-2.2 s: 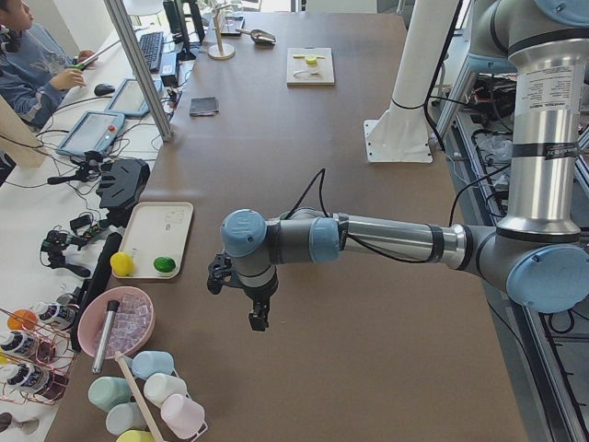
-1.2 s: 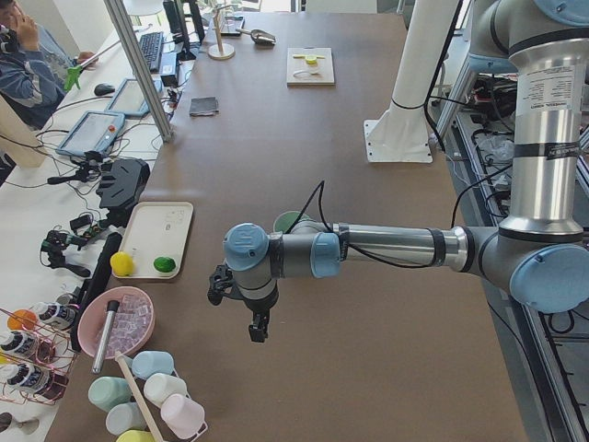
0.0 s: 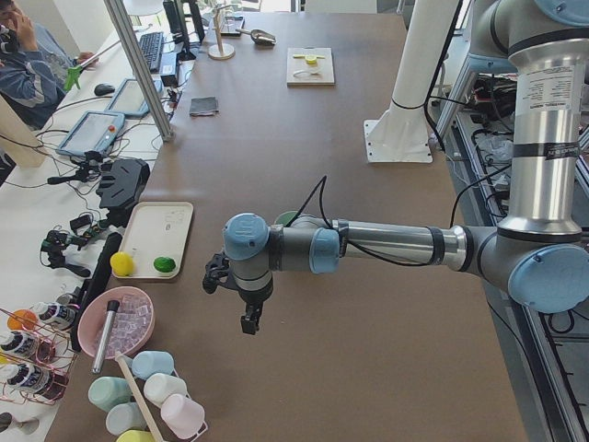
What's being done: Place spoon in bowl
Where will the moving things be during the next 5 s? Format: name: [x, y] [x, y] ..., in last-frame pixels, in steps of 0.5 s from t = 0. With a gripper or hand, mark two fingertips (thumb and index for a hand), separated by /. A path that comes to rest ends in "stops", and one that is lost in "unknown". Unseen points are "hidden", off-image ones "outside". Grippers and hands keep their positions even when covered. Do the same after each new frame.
light green bowl: [293, 229] hidden hidden hidden hidden [293, 229] hidden hidden hidden hidden [288, 132]
hand on the left: [16, 20]/[15, 9] [16, 20]/[15, 9] [17, 20]/[16, 9] [31, 33]/[29, 25] [44, 45]/[41, 40] [57, 58]/[53, 55] [62, 63]/[61, 63] [66, 68]/[69, 72] [56, 60]/[60, 61] [34, 41]/[37, 34] [18, 26]/[20, 14]
robot's left gripper: [254, 326]/[265, 294] [253, 318]/[267, 286] [249, 297]/[259, 265] [251, 267]/[262, 239] [265, 243]/[273, 218] [273, 249]/[282, 228] [282, 249]/[288, 235] [288, 227]/[288, 226] [278, 175]/[278, 174] [280, 156]/[280, 155] [285, 146]/[286, 145]
robot's right gripper: [302, 18]/[301, 10] [301, 19]/[299, 12] [299, 19]/[296, 14] [299, 23]/[295, 19] [299, 30]/[295, 27] [300, 34]/[296, 32] [300, 35]/[297, 32] [300, 35]/[297, 33] [295, 43]/[293, 39] [297, 61]/[295, 56] [300, 70]/[297, 64]

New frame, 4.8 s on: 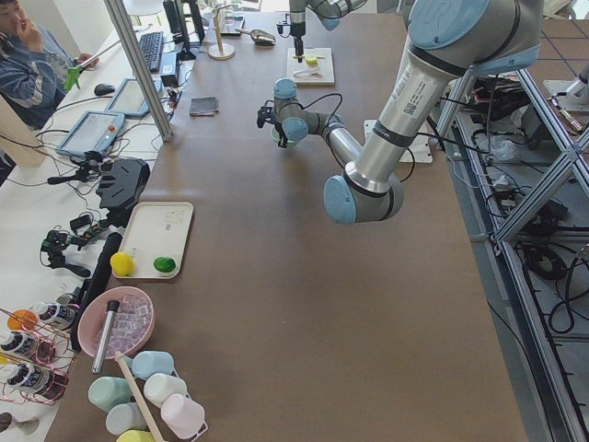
white spoon: [306, 73] [306, 73] [306, 73] [306, 73] [306, 73] [303, 76] [299, 81] [295, 86] [291, 101] [288, 113] [287, 120]
hand on the left: [18, 27]/[20, 16] [17, 23]/[20, 11] [16, 21]/[19, 8] [16, 22]/[19, 9] [16, 22]/[19, 9] [32, 37]/[35, 29] [50, 55]/[54, 53] [66, 71]/[71, 76] stops
robot's left gripper: [284, 148]/[284, 148] [286, 144]/[287, 143] [288, 143]/[288, 142] [289, 143]/[289, 142] [288, 147]/[289, 139] [287, 148]/[290, 133] [286, 148]/[290, 132] [284, 175]/[289, 158] [280, 196]/[286, 177] stops
robot's right gripper: [299, 68]/[297, 62] [300, 72]/[297, 66] [301, 75]/[298, 69] [302, 79]/[299, 72] [302, 80]/[300, 75] [302, 79]/[301, 77] [297, 80]/[296, 79] [286, 91]/[287, 90] [281, 107]/[283, 106] [277, 117]/[279, 116] [274, 118]/[282, 114]

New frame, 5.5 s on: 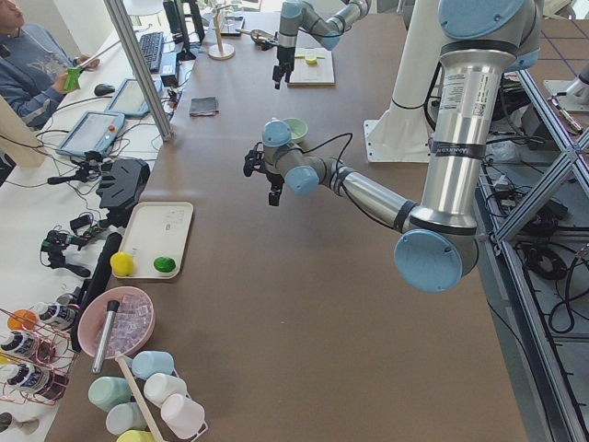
robot's left gripper: [275, 205]/[282, 184] [263, 235]/[272, 212] [253, 262]/[267, 236] [259, 293]/[271, 263] [267, 310]/[277, 279] [268, 317]/[278, 286] [278, 323]/[286, 291] [275, 314]/[283, 283] [276, 314]/[284, 282] [277, 318]/[285, 286] [273, 314]/[281, 283]
robot's right gripper: [276, 93]/[285, 87] [281, 62]/[286, 55] [292, 36]/[293, 28] [293, 21]/[293, 14] stops

